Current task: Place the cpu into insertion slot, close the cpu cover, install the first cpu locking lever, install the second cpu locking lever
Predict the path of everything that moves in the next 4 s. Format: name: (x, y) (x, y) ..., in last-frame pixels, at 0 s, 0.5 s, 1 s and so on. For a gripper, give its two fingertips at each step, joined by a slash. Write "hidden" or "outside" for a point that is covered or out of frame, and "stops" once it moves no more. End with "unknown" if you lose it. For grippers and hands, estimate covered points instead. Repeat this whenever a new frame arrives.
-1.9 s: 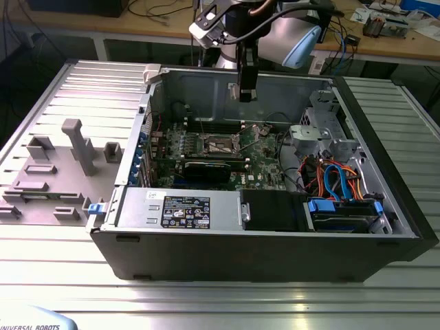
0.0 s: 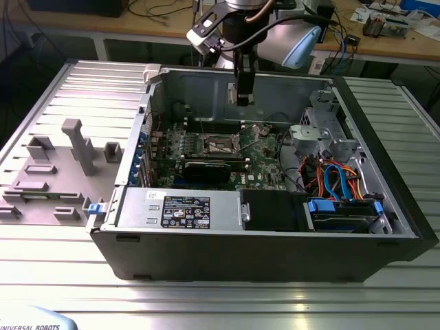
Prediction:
silver square CPU chip: (241, 96) (240, 98) (240, 99) (240, 100) (240, 102) (240, 103) (239, 104) (239, 106) (239, 108)
gripper: (242, 104)/(240, 91) (241, 106)/(240, 93) (241, 107)/(240, 94) (241, 109)/(239, 95) (240, 110)/(239, 97) (240, 111)/(239, 98) (240, 112)/(239, 99) (240, 113)/(239, 100) (237, 120)/(236, 106)

